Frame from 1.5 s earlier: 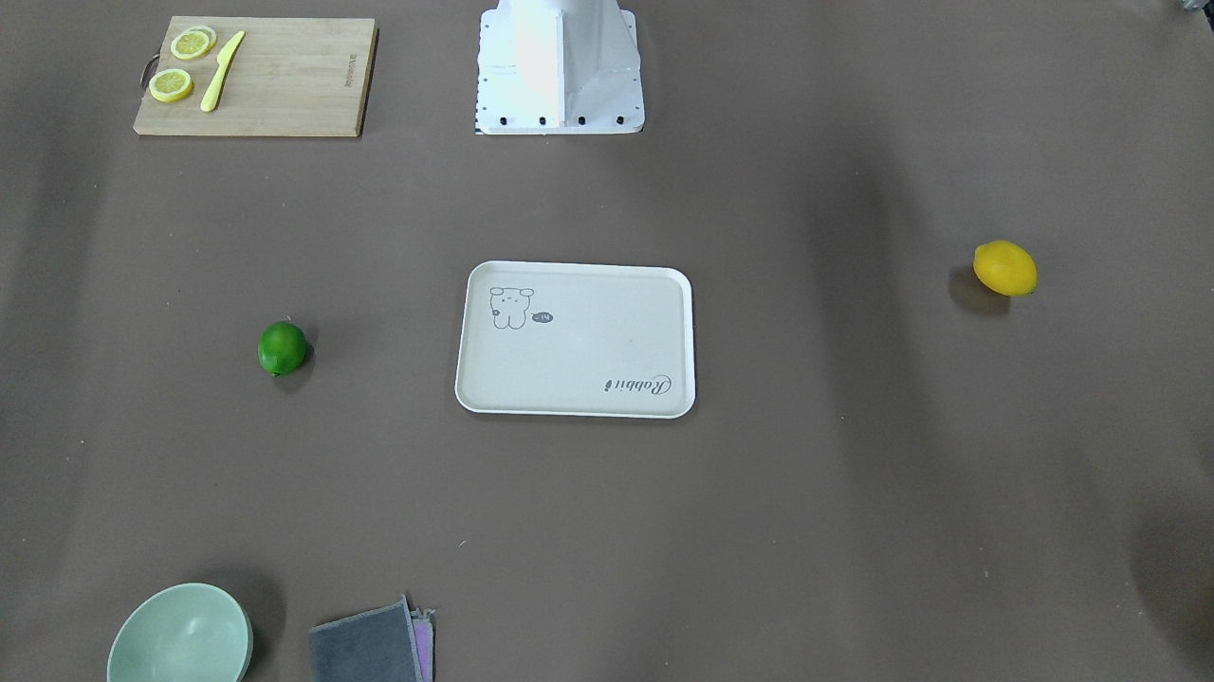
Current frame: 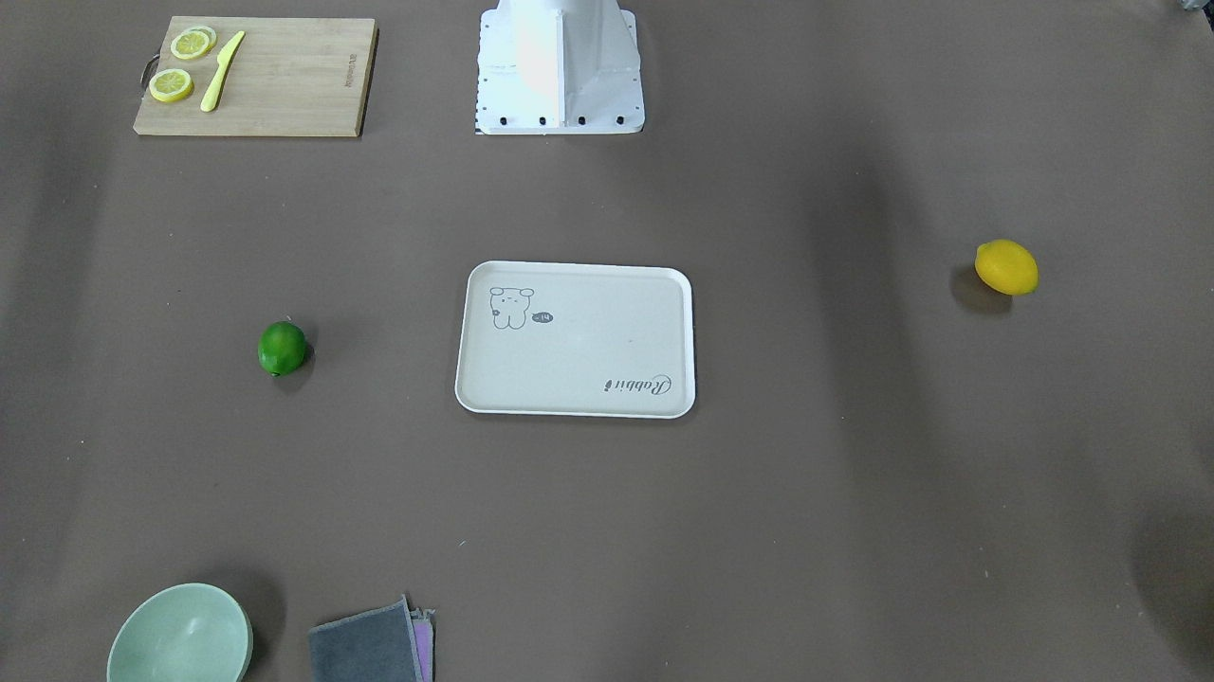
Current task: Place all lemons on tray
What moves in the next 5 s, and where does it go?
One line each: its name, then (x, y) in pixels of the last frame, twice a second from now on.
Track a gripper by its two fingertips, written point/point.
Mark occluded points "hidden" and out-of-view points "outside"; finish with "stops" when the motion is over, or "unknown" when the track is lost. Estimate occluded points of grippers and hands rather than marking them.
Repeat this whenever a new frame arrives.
robot's left gripper: outside outside outside outside outside outside outside/(1211, 252) outside/(1189, 290) (1169, 288)/(1117, 300) (1095, 255)/(1048, 276) (1049, 252)/(1003, 277)
robot's right gripper: outside outside outside outside outside outside outside (30, 288)/outside (159, 314)/(85, 324) (206, 316)/(134, 324) (242, 316)/(171, 321)

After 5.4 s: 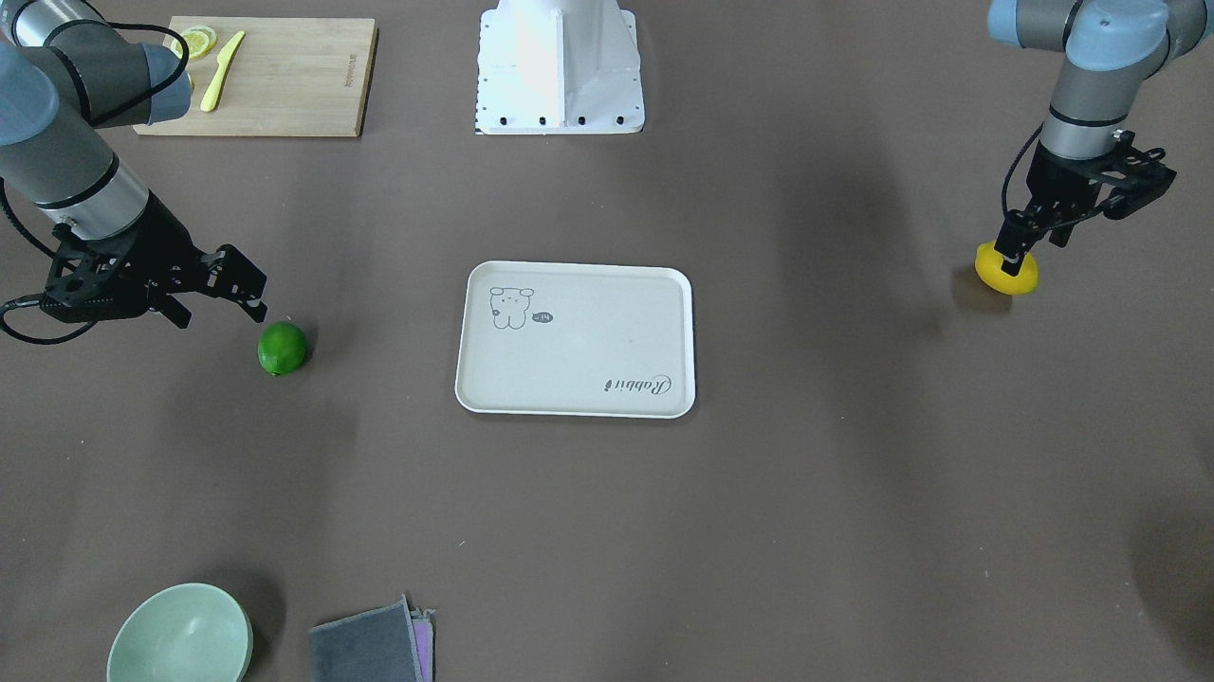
yellow lemon: (1007, 267) (1007, 267) (996, 268) (984, 269) (975, 275) (971, 288) (917, 305) (808, 325) (719, 329) (657, 323) (642, 326)
green lime: (283, 349) (283, 349) (283, 349) (283, 349) (282, 349) (281, 350) (295, 354) (323, 362) (371, 364) (434, 358) (486, 335)
robot's left gripper: (1056, 246)/(1010, 272) (1045, 247)/(1003, 272) (1028, 262)/(988, 286) (1003, 271)/(971, 288) (987, 261)/(954, 277) (995, 277)/(959, 293) (964, 300)/(925, 315) (854, 329)/(810, 337) (724, 323)/(677, 326) (679, 321)/(632, 323) (677, 326)/(619, 329)
robot's right gripper: (262, 319)/(191, 324) (274, 321)/(203, 326) (282, 323)/(212, 329) (287, 334)/(216, 338) (297, 338)/(228, 341) (313, 349)/(247, 352) (314, 356)/(274, 358) (345, 365)/(304, 369) (400, 371)/(359, 377) (463, 363)/(423, 368) (514, 341)/(475, 347)

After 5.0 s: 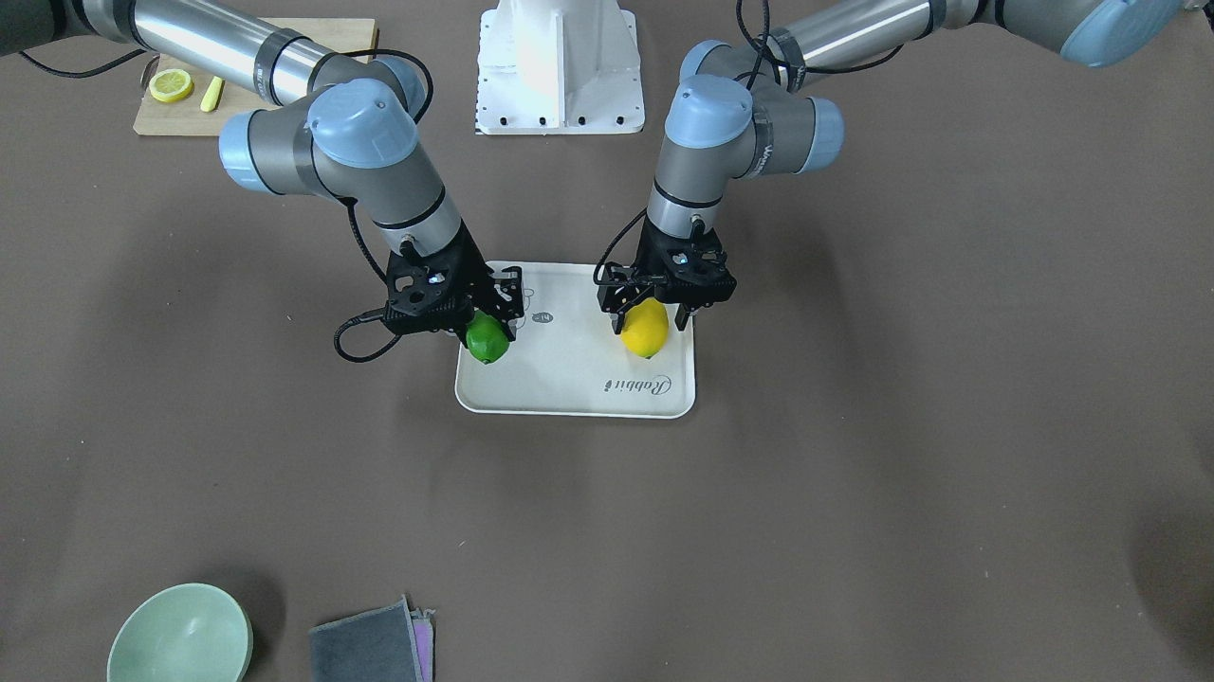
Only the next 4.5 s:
robot's left gripper: (677, 326)/(620, 329) (693, 332)/(629, 331) (745, 346)/(676, 344) (804, 353)/(732, 344) (896, 358)/(819, 334) (956, 362)/(877, 344) (1018, 340)/(940, 324) (1177, 305)/(1094, 289) outside outside
robot's right gripper: (512, 342)/(474, 348) (522, 335)/(485, 341) (532, 332)/(483, 336) (535, 339)/(466, 343) (414, 358)/(340, 375) (276, 380)/(195, 399) (108, 366)/(22, 386) outside outside outside

